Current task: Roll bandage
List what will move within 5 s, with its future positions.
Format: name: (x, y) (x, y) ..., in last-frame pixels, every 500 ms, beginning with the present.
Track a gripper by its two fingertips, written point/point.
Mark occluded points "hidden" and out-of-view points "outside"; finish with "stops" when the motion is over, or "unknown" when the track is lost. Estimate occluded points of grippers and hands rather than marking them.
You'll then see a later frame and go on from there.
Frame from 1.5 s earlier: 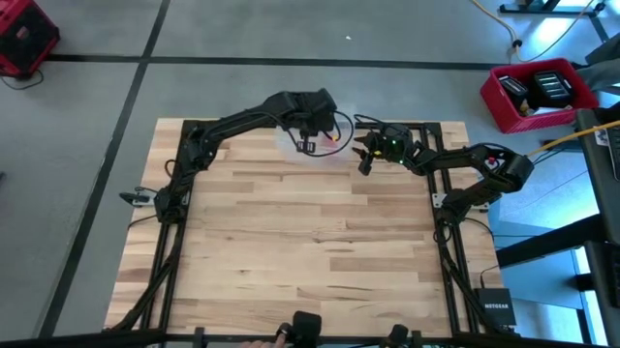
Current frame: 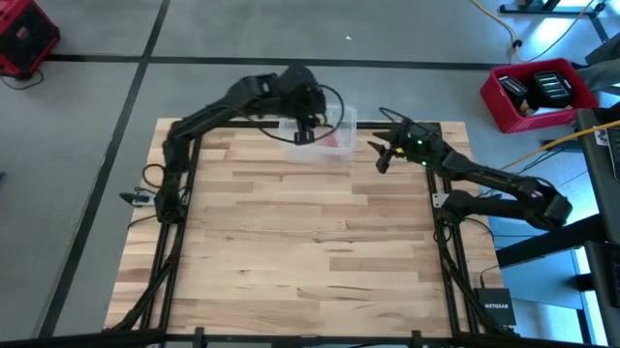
robot's left gripper: (319, 109)/(320, 120) (305, 122)/(306, 127) (293, 144)/(293, 144) (275, 166)/(275, 167) (269, 165)/(269, 165) (251, 176)/(251, 176) (249, 183)/(249, 183) (244, 181)/(244, 181) (244, 183)/(244, 183) (246, 192)/(246, 192) (241, 188)/(241, 188)
robot's right gripper: (368, 142)/(373, 134) (373, 152)/(375, 145) (373, 155)/(374, 149) (391, 141)/(391, 140) (382, 149)/(382, 147) (386, 162)/(386, 161) (386, 170)/(386, 169) (389, 162)/(390, 162) (383, 182)/(383, 181) (382, 189)/(382, 189) (382, 189)/(382, 189)

